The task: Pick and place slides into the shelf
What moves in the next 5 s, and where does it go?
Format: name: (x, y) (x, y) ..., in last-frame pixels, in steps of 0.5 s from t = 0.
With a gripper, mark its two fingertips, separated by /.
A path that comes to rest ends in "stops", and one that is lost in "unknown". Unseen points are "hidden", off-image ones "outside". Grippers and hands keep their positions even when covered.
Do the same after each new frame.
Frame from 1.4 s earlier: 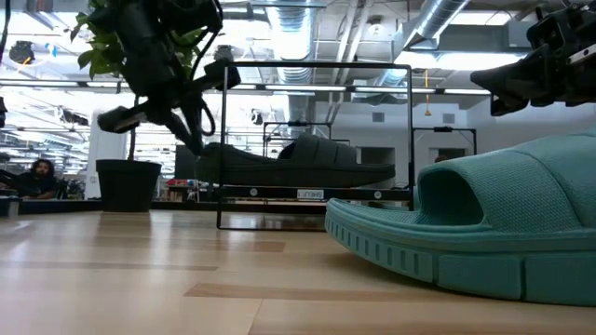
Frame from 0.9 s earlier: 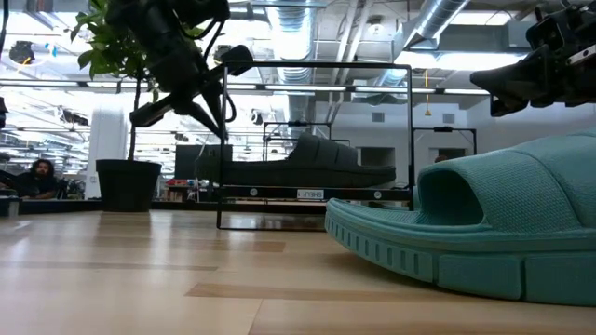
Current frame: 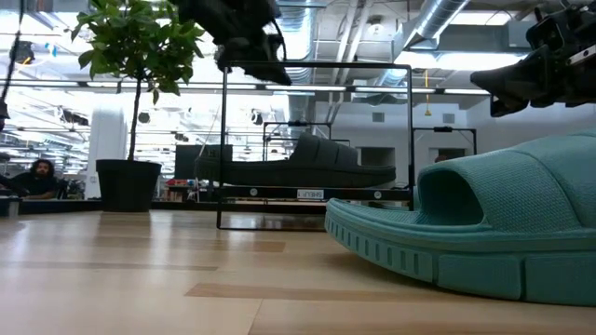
robot's left gripper: (291, 83)/(291, 83) (296, 124)/(296, 124) (296, 139)/(296, 139) (299, 137)/(299, 137) (296, 149)/(296, 149) (301, 148)/(301, 148) (304, 144)/(304, 144) (304, 132)/(304, 132) outside outside outside

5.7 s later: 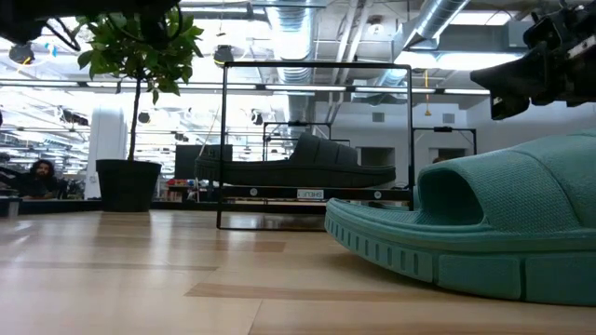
robot's left gripper: outside (166, 2)/(166, 2) outside (155, 14)/(155, 14) (164, 43)/(164, 43) stops
robot's right gripper: (473, 80)/(473, 80) (467, 84)/(467, 84) (467, 85)/(467, 85) (466, 76)/(466, 76) (472, 25)/(472, 25) (460, 93)/(460, 93) (456, 143)/(456, 143) (478, 160)/(482, 165) (459, 152)/(478, 169) (453, 168)/(471, 181) (441, 184)/(457, 196)

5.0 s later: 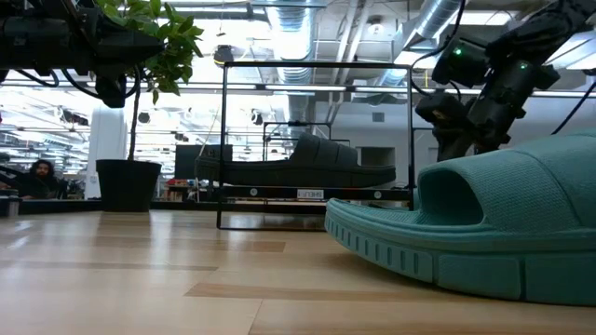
teal slide sandal: hidden hidden (473, 146) (431, 131) (374, 129) (327, 133) (315, 144) (319, 144) (313, 151) (308, 158) (317, 167)
robot's left gripper: (163, 45)/(163, 45) (164, 57)/(164, 57) (165, 51)/(165, 51) (165, 50)/(165, 50) (164, 43)/(164, 43) stops
robot's right gripper: (441, 184)/(457, 196) (469, 187)/(470, 188) (457, 138)/(457, 138) (415, 109)/(415, 109) (362, 107)/(362, 107) (320, 112)/(320, 112) (309, 122)/(309, 122) (311, 123)/(311, 123) (308, 125)/(308, 125) (306, 138)/(306, 138) (300, 148)/(300, 148)

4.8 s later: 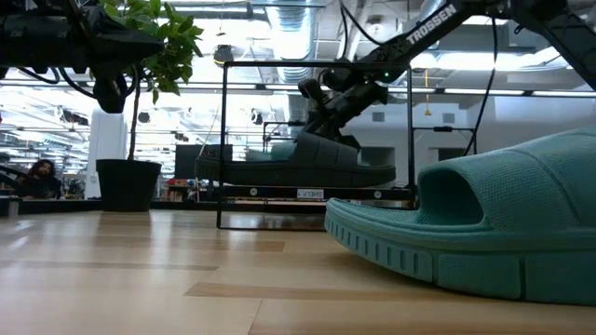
robot's left gripper: (164, 43)/(164, 43) (164, 42)/(164, 42) (164, 42)/(164, 42) (164, 42)/(164, 42) (164, 44)/(164, 44) (164, 44)/(164, 44) (164, 44)/(164, 44) (160, 32)/(160, 32) stops
robot's right gripper: (298, 143)/(298, 143) (299, 151)/(299, 151) (300, 155)/(300, 155) (300, 154)/(303, 159) (298, 152)/(306, 162) (301, 152)/(310, 164) (310, 118)/(316, 131) (353, 77)/(353, 78) (426, 60)/(426, 60) (425, 108)/(425, 108) (381, 142)/(381, 142)

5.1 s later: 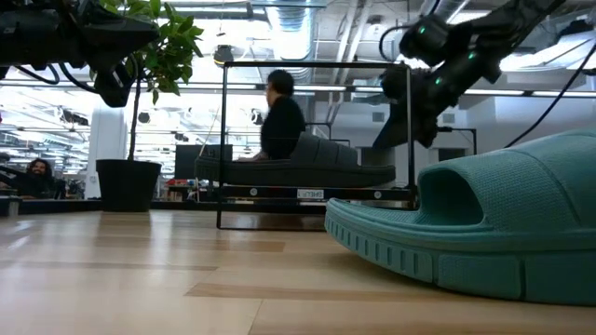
robot's left gripper: (159, 30)/(159, 30) (159, 30)/(159, 30) (159, 30)/(159, 30) (159, 30)/(159, 30) (159, 30)/(159, 30) (168, 60)/(168, 60) (168, 71)/(168, 71) (167, 63)/(167, 63) (166, 59)/(166, 59) (166, 57)/(166, 57) (164, 51)/(164, 51)
robot's right gripper: (377, 150)/(377, 150) (370, 180)/(370, 180) (368, 179)/(368, 179) (373, 180)/(373, 180) (375, 153)/(375, 153) (360, 130)/(360, 130) (391, 150)/(391, 150) (458, 111)/(458, 111) (458, 44)/(458, 44) (492, 47)/(492, 47) (471, 27)/(471, 27)

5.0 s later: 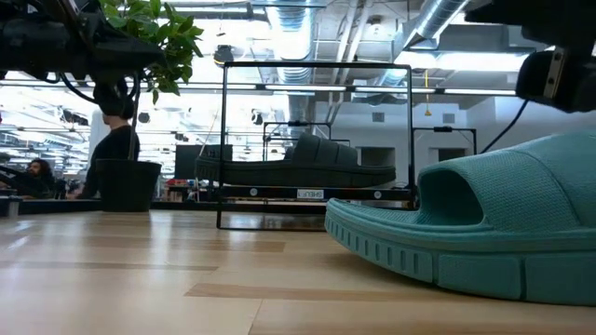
teal slide sandal: (498, 223) (498, 223) (498, 223) (498, 223) (498, 223) (498, 223) (498, 223) (498, 223) (498, 223) (497, 220) (505, 179)
robot's right gripper: (471, 27)/(471, 27) (505, 48)/(500, 63) outside outside outside (592, 33)/(594, 55) (552, 34)/(560, 71) (589, 43)/outside (572, 78)/outside (545, 137)/(547, 143) (554, 121)/(554, 122)

